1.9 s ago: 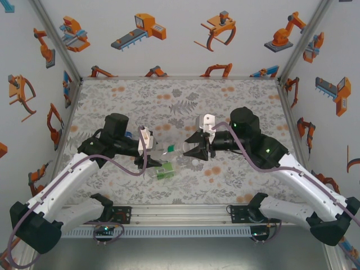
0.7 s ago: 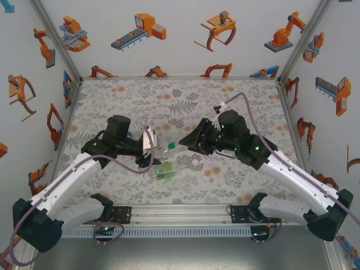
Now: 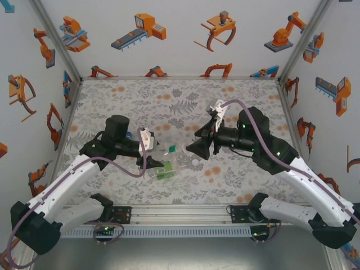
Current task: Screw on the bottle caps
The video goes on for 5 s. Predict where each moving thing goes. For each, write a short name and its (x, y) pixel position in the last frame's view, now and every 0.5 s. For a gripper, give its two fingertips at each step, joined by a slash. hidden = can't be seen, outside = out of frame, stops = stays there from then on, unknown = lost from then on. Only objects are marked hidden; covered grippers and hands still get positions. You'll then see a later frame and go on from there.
clear bottle with green and white label: (168, 152) (168, 153) (168, 153) (169, 153) (169, 151) (171, 152) (171, 154) (171, 155) (171, 155) (170, 151) (172, 143)
robot's left gripper: (167, 149)/(166, 162) (167, 151)/(165, 164) (167, 151)/(166, 164) (168, 152)/(166, 164) (169, 149)/(168, 161) (170, 150)/(169, 162) (170, 153)/(168, 165) (171, 154)/(168, 166) (170, 155)/(168, 167) (168, 150)/(168, 162) (171, 142)/(172, 153)
robot's right gripper: (186, 138)/(193, 126) (183, 155)/(183, 138) (182, 154)/(182, 141) (181, 149)/(183, 140) (187, 135)/(192, 136) (188, 130)/(197, 131) (187, 148)/(191, 133) (185, 154)/(185, 141) (183, 151)/(184, 141) (189, 133)/(194, 133) (188, 121)/(196, 125)

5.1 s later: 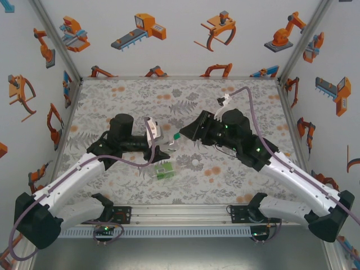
clear bottle with green and white label: (172, 142) (174, 139) (179, 138) (197, 129) (208, 124) (215, 121) (218, 116) (217, 112) (218, 110) stops
robot's left gripper: (171, 140)/(173, 152) (173, 138)/(175, 149) (169, 130)/(175, 150) (160, 122)/(172, 137) (157, 123)/(172, 134) (154, 119)/(169, 130) (152, 119)/(168, 129) (150, 116)/(166, 123) (147, 118)/(164, 123) (140, 118)/(157, 121) (114, 118)/(133, 115)
robot's right gripper: (187, 120)/(195, 123) (184, 117)/(190, 119) (190, 115)/(197, 116) (206, 103)/(215, 103) (211, 98)/(220, 98) (215, 98)/(223, 98) (213, 92)/(222, 90) (213, 88)/(221, 86) (214, 89)/(226, 88) (218, 84)/(232, 83) (227, 95)/(240, 94)

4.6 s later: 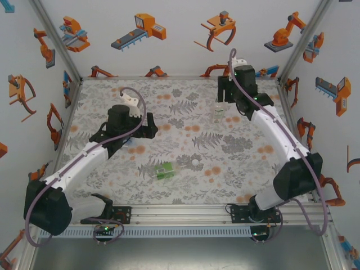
clear bottle with blue label: (124, 136) (124, 136) (124, 136) (124, 135) (127, 134) (138, 130) (146, 130) (154, 130) (160, 131) (165, 133) (177, 136)
robot's left gripper: (138, 117)/(157, 120) (109, 119)/(128, 116) (115, 124)/(130, 121) (120, 127)/(133, 125) (122, 123)/(133, 122) (137, 116)/(145, 112) (151, 112)/(159, 109) (153, 112)/(162, 109) (156, 111)/(165, 108) (151, 110)/(166, 106) (144, 117)/(161, 117)
robot's right gripper: (220, 84)/(234, 83) (227, 97)/(241, 97) (229, 112)/(242, 113) (230, 114)/(242, 115) (228, 117)/(240, 118) (192, 127)/(203, 125) (159, 127)/(172, 123) (154, 123)/(165, 121) (155, 125)/(165, 123) (156, 126)/(166, 124) (176, 141)/(183, 129)

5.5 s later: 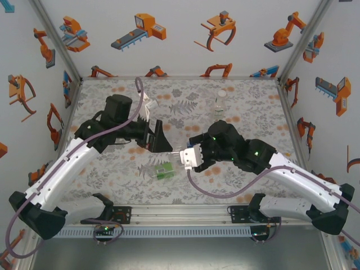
clear bottle with blue label: (186, 150) (184, 154) (184, 154) (184, 153) (183, 144) (182, 135) (186, 121) (187, 114) (187, 112) (185, 113) (182, 115)
robot's left gripper: (161, 132)/(173, 138) (178, 148)/(186, 158) (183, 154)/(188, 162) (183, 155)/(187, 162) (181, 147)/(185, 156) (173, 138)/(179, 145) (177, 122)/(183, 127) (180, 116)/(183, 121) (182, 115)/(184, 120) (184, 117)/(188, 124) (183, 119)/(188, 126)
robot's right gripper: (189, 159)/(186, 144) (187, 163)/(182, 149) (187, 166)/(181, 152) (187, 166)/(181, 152) (187, 162)/(187, 145) (192, 141)/(203, 126) (192, 117)/(203, 117) (192, 106)/(200, 107) (195, 101)/(200, 102) (192, 100)/(198, 101) (187, 103)/(193, 104)

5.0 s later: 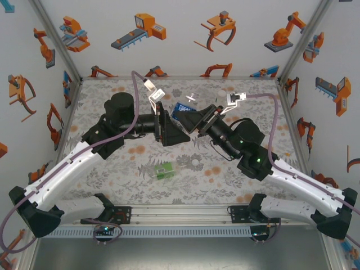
clear bottle with blue label: (182, 115) (181, 116) (174, 117) (160, 119) (152, 122) (149, 128) (148, 131) stops
small white bottle cap: (195, 162) (195, 162) (195, 162) (195, 162) (195, 162) (195, 162) (195, 162) (195, 162) (194, 158) (192, 149) (191, 145)
robot's left gripper: (183, 119)/(188, 126) (183, 120)/(188, 126) (176, 119)/(181, 126) (155, 117)/(163, 122) (152, 131)/(159, 140) (147, 131)/(155, 140) stops
robot's right gripper: (187, 103)/(193, 104) (184, 104)/(191, 105) (187, 103)/(201, 103) (202, 112)/(218, 112) (203, 141)/(219, 140) (204, 155)/(216, 155) (192, 156)/(202, 154) (190, 155)/(198, 153) (188, 152)/(194, 150) (187, 138)/(193, 137) (186, 139)/(193, 137)

